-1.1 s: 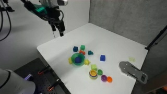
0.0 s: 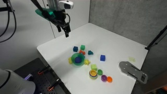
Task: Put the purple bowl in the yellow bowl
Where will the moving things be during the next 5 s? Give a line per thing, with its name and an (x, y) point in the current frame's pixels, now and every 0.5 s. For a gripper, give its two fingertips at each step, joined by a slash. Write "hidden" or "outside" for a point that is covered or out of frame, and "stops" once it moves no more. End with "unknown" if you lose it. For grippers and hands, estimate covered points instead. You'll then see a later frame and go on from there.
gripper: (67, 37)/(60, 32) (78, 40)/(71, 35) (91, 49)/(85, 43) (101, 62)/(96, 54) (101, 64)/(96, 56) (105, 75)/(101, 66) (108, 83)/(105, 73) (108, 87)/(105, 77) (107, 89)/(104, 79) (105, 87)/(104, 83) (106, 84)/(106, 83)

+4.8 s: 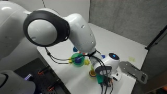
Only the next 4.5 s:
gripper: (105, 85)/(105, 84) (106, 80)/(106, 79) (99, 75)/(99, 74) (95, 75)/(95, 74) (93, 75)/(93, 74) (94, 75)/(93, 74) (95, 76)/(93, 70) (93, 70)/(90, 62) (92, 57)/(87, 51) (83, 45)/(77, 40)

